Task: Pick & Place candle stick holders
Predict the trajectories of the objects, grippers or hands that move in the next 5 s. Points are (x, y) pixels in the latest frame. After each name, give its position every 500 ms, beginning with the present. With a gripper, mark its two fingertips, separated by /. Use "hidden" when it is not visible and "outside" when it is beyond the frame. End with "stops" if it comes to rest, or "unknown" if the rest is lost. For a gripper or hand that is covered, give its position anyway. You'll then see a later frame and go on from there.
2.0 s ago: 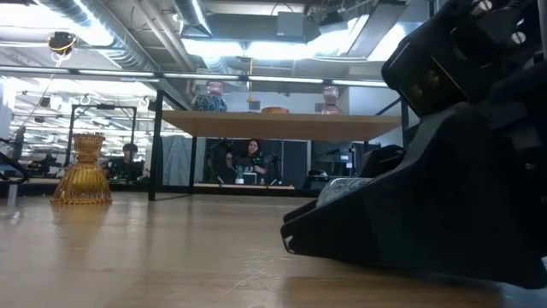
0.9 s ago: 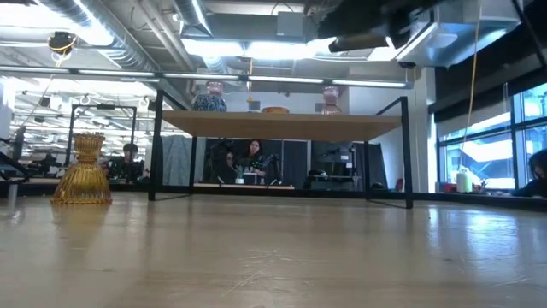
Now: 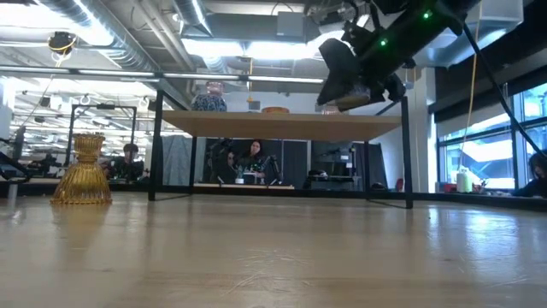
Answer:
blue and white patterned candle holder: (350, 95) (355, 88) (347, 84) (340, 89) (335, 96) (337, 98) (338, 105) stops
robot's right gripper: (317, 103)/(338, 110) (323, 96)/(346, 106) (310, 91)/(332, 100) (303, 99)/(324, 106) (303, 105)/(324, 111) (304, 108)/(326, 113) (303, 109)/(327, 114) (295, 91)/(319, 97) (275, 27)/(295, 45) (363, 33)/(369, 37) (372, 89)/(372, 89)

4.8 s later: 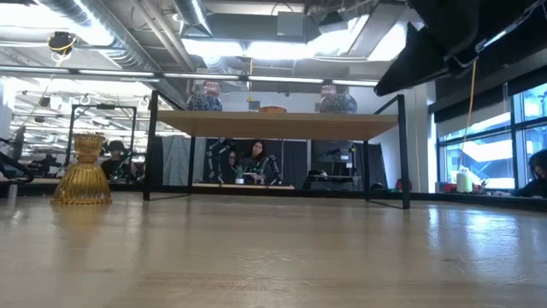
robot's left gripper: outside outside outside outside outside outside outside outside outside (119, 8)/(119, 8) (128, 48)/(128, 48)
robot's right gripper: (377, 92)/(377, 92) (340, 109)/(340, 109) (357, 74)/(357, 74) (342, 81)/(342, 81) (342, 105)/(342, 105) (329, 76)/(329, 76) outside outside outside outside outside

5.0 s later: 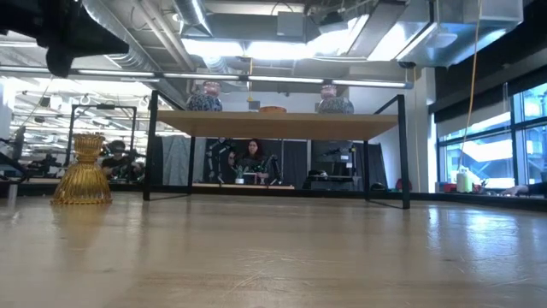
amber glass candlestick holder: (84, 173) (84, 173) (90, 174) (94, 174) (118, 174) (158, 175) (231, 176) (259, 177) stops
robot's left gripper: (128, 48)/(128, 48) (107, 91)/(107, 91) (95, 137)/(95, 137) (98, 137)/(98, 137) (119, 133)/(119, 133) (171, 132)/(171, 132) (237, 131)/(237, 131) (276, 37)/(276, 37) outside outside outside
robot's right gripper: outside outside outside outside outside outside outside (369, 75)/(369, 76) (346, 139)/(346, 139) (281, 141)/(301, 156) (254, 153)/(286, 171)

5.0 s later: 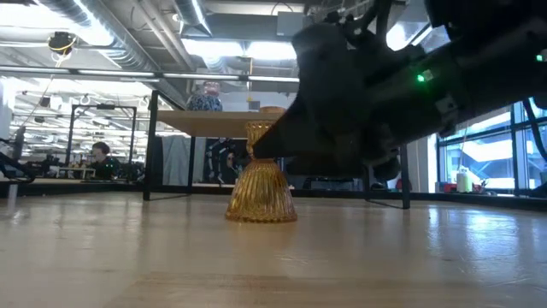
amber glass candlestick holder: (262, 177) (262, 176) (264, 176) (264, 175) (263, 173) (262, 170) (252, 137) (251, 92) (258, 53) (268, 64) (275, 82)
robot's right gripper: (254, 153)/(286, 171) (244, 159)/(276, 173) (243, 161)/(275, 173) (239, 163)/(271, 174) (242, 166)/(261, 173) (240, 158)/(254, 165) (227, 119)/(239, 129) (230, 77)/(241, 87) (244, 33)/(254, 42) (251, 57)/(261, 63) (260, 68)/(271, 74)

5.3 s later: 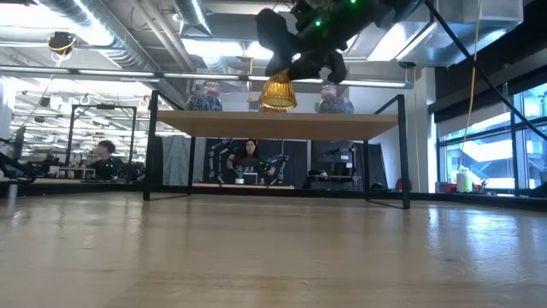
amber glass candlestick holder: (278, 86) (274, 97) (275, 96) (272, 94) stops
robot's right gripper: (266, 75)/(278, 80) (261, 87)/(273, 92) (260, 86)/(273, 91) (254, 79)/(273, 86) (252, 69)/(272, 76) (258, 77)/(278, 82) (258, 72)/(278, 78) (252, 67)/(279, 79) (256, 69)/(285, 78) (260, 68)/(290, 76) (263, 69)/(293, 76)

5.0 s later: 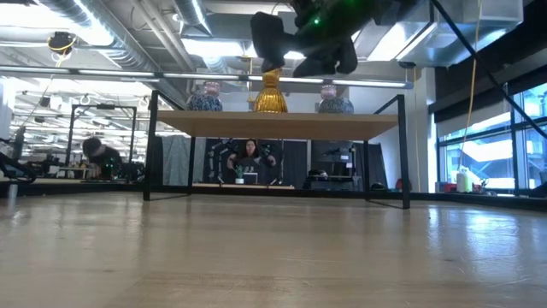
robot's right gripper: (263, 69)/(293, 76) (268, 70)/(299, 75) (262, 48)/(293, 58) outside/(253, 24) outside outside outside outside outside outside outside

